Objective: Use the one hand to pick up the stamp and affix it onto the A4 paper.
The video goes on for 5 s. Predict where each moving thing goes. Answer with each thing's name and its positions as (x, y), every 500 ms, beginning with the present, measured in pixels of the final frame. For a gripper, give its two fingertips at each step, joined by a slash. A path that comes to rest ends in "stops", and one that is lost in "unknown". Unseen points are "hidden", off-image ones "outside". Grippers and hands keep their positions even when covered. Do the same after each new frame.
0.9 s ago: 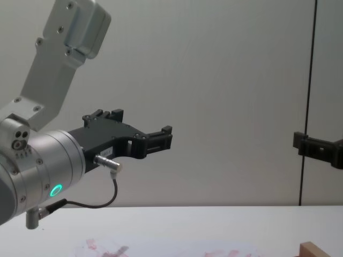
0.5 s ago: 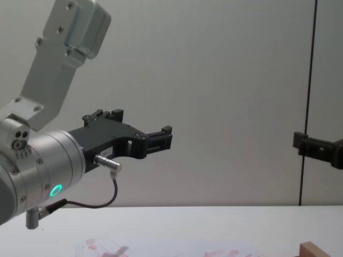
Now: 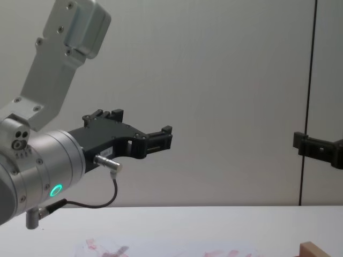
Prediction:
wooden stamp: (314, 252) (314, 252) (314, 252) (314, 252) (314, 252) (314, 252) (314, 252) (311, 253) (308, 243) (290, 209) (239, 210)
robot's right gripper: (295, 140)/(342, 132) (295, 140)/(342, 132) (306, 154)/outside (319, 206)/outside (304, 240)/outside outside/(333, 248) outside/(322, 255) outside outside/(308, 255) (277, 215)/(286, 212) (225, 217)/(234, 213)

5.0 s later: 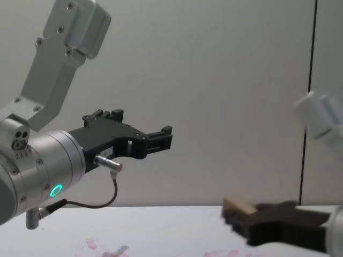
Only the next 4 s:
wooden stamp: (239, 210) (206, 249) (207, 251) (207, 252) (251, 242) (295, 232) (313, 238) (307, 251) (308, 253)
robot's right gripper: (225, 217)/(234, 213) outside/(203, 254) outside outside (244, 208)/(253, 205) (292, 224)/(301, 221) (303, 244)/(312, 240) (295, 254)/(311, 246) outside/(319, 244)

